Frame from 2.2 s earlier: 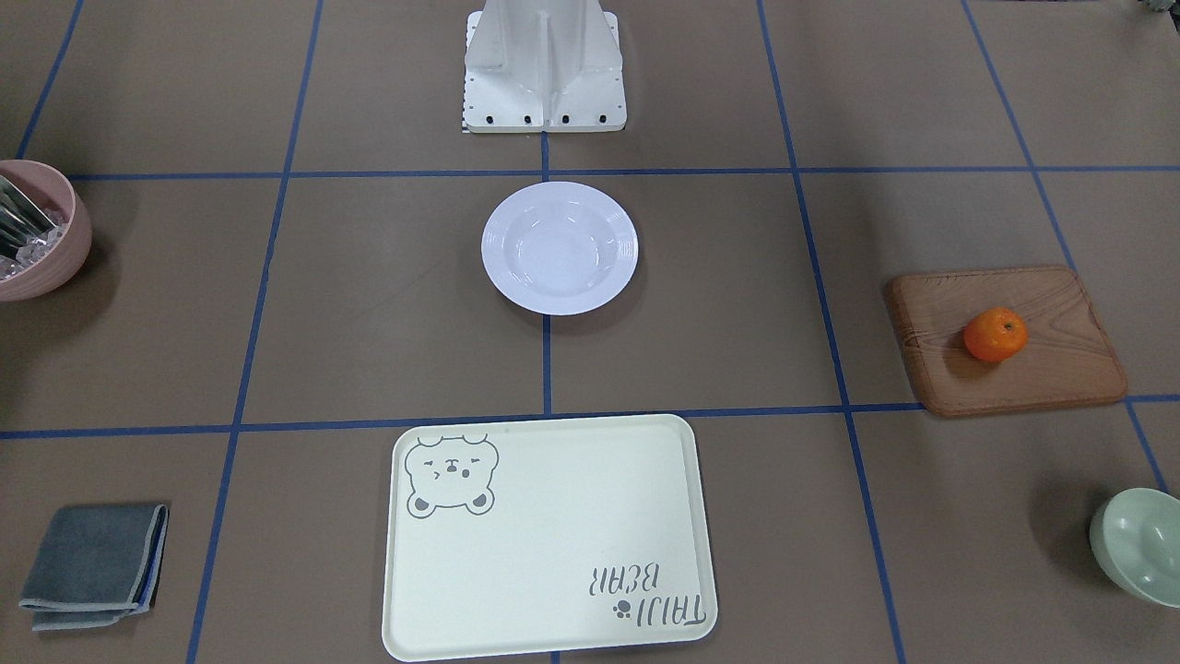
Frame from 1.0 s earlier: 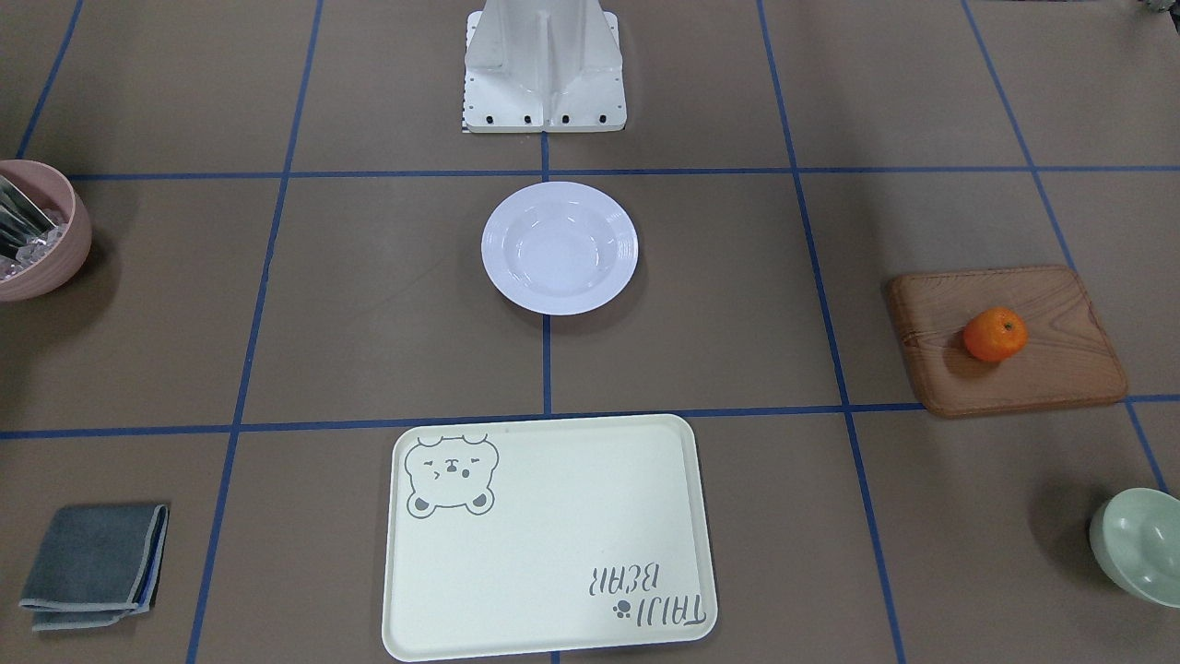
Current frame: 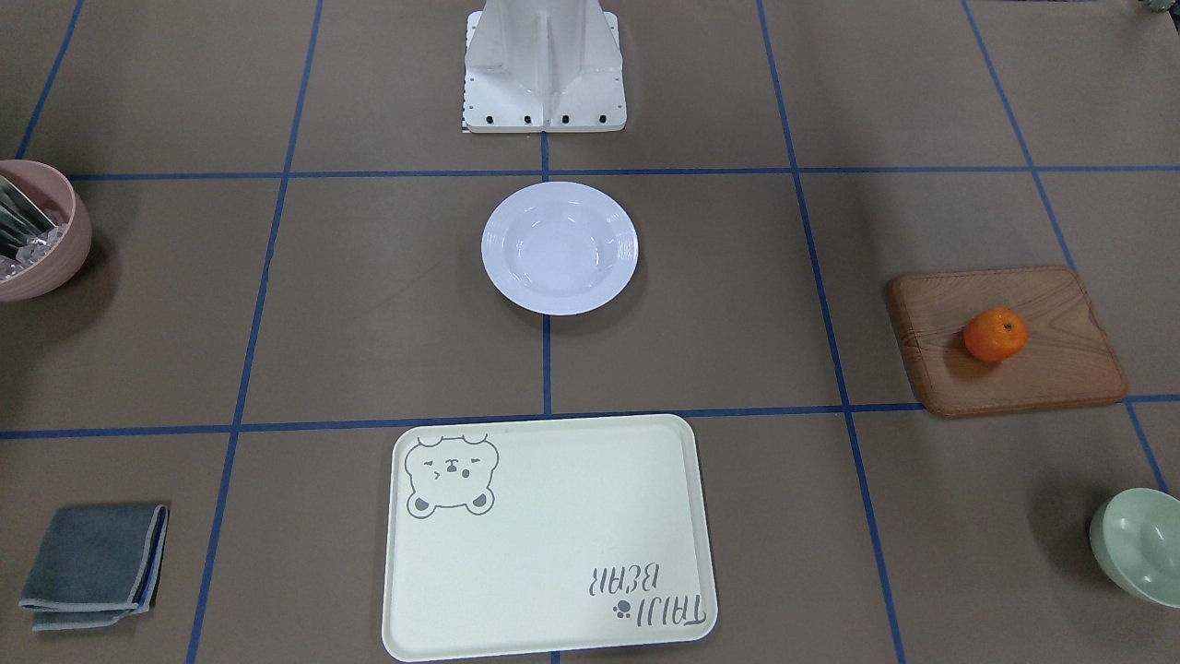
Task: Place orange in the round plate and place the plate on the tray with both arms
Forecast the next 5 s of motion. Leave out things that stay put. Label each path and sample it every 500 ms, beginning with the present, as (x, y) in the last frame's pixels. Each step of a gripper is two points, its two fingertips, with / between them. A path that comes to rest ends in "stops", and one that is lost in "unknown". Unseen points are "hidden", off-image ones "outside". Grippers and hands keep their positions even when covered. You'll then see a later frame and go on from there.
orange: (996, 334) (996, 334) (996, 334) (996, 334) (996, 334) (997, 334) (999, 334) (1001, 334) (953, 330) (896, 326) (839, 322)
robot's left gripper: outside outside outside/(1174, 305) (1103, 321)/(1042, 325) (1058, 328)/(998, 332) (1044, 339)/(984, 342) (1035, 343)/(975, 346) (1028, 339)/(969, 342) (1021, 332)/(969, 334) (985, 315)/(941, 316) (874, 316)/(829, 328)
robot's right gripper: outside outside outside outside outside outside outside outside outside outside (4, 312)/outside

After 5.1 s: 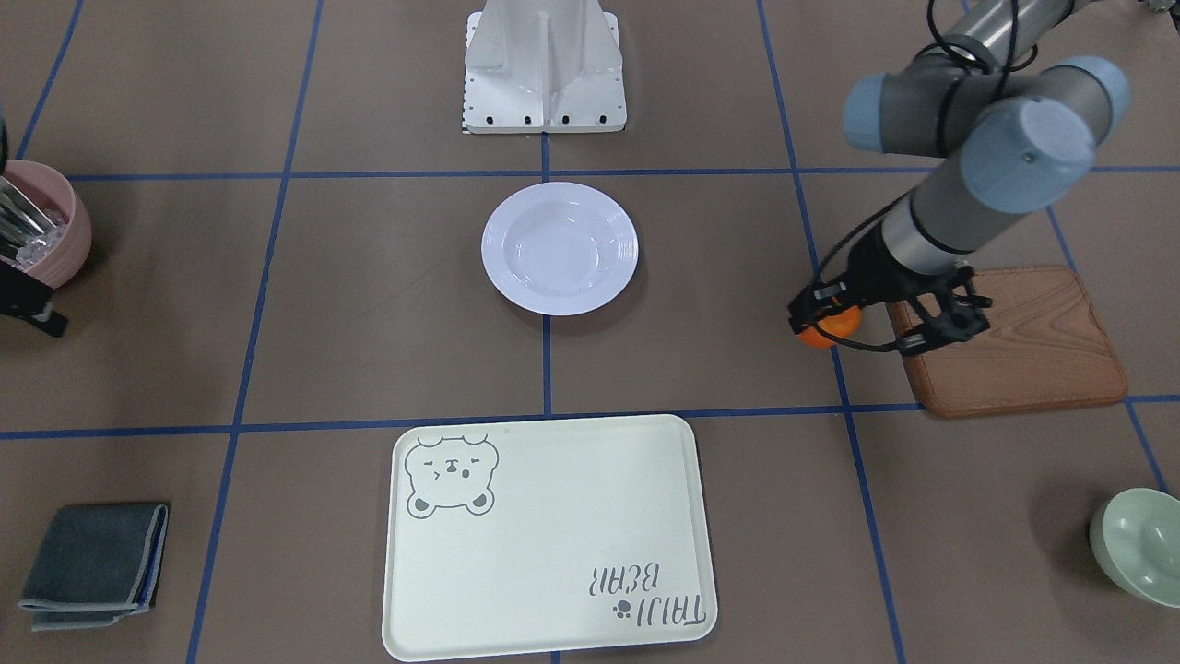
orange: (828, 321) (701, 294) (581, 268) (564, 253) (559, 248) (559, 247) (559, 247) (559, 247) (559, 247) (562, 247) (571, 248)
robot's left gripper: (839, 312)/(794, 325) (666, 269)/(621, 286) (598, 260)/(555, 276) (583, 247)/(541, 260) (620, 232)/(562, 245) (705, 267)/(637, 273) (765, 291)/(694, 295) (774, 294)/(704, 298) (780, 295)/(711, 300) stops
robot's right gripper: (52, 322)/outside (279, 318)/(217, 327) (432, 278)/(377, 293) (463, 264)/(408, 282) (470, 252)/(417, 272) (481, 226)/(436, 250) (489, 223)/(454, 247) (510, 218)/(473, 240) (524, 217)/(487, 237) (532, 221)/(494, 241) (546, 217)/(508, 238)

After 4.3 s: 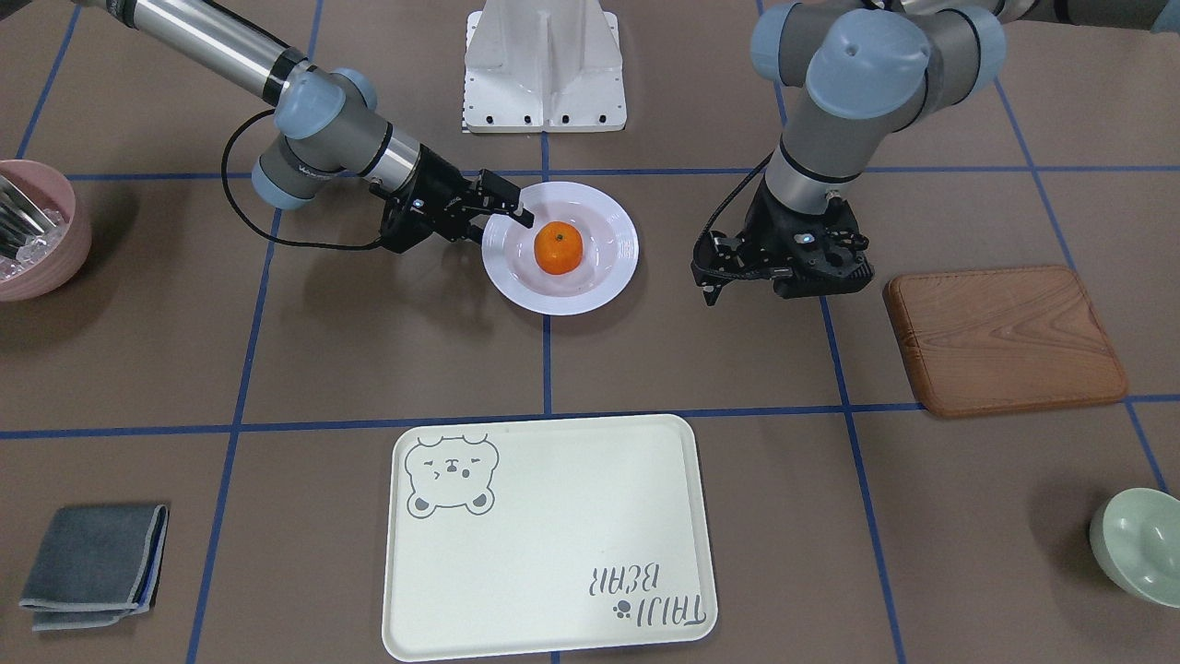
orange: (559, 247) (567, 248) (575, 249) (599, 257) (638, 272) (674, 293) (647, 443) (626, 480) (606, 510) (590, 535) (590, 535)
white round plate: (559, 247) (568, 248) (577, 249) (595, 257) (622, 272) (646, 292) (616, 438) (597, 474) (579, 504) (564, 527) (564, 527)
robot's left gripper: (781, 295)/(711, 300) (782, 295)/(713, 301) (787, 296)/(719, 302) (791, 295)/(723, 302) (878, 299)/(807, 304) (1050, 306)/(971, 305) (1107, 309)/(1025, 305) (1112, 309)/(1029, 306) (1112, 309)/(1030, 306) (1116, 309)/(1033, 307) (1131, 307)/(1048, 306)
robot's right gripper: (529, 220)/(491, 240) (538, 219)/(500, 239) (552, 218)/(516, 237) (554, 227)/(542, 233) (571, 228)/(567, 230) (599, 254)/(595, 256) (581, 375)/(577, 374) (556, 469)/(553, 466) (549, 472)/(544, 466) (479, 433)/(444, 417) (288, 374)/(215, 361)

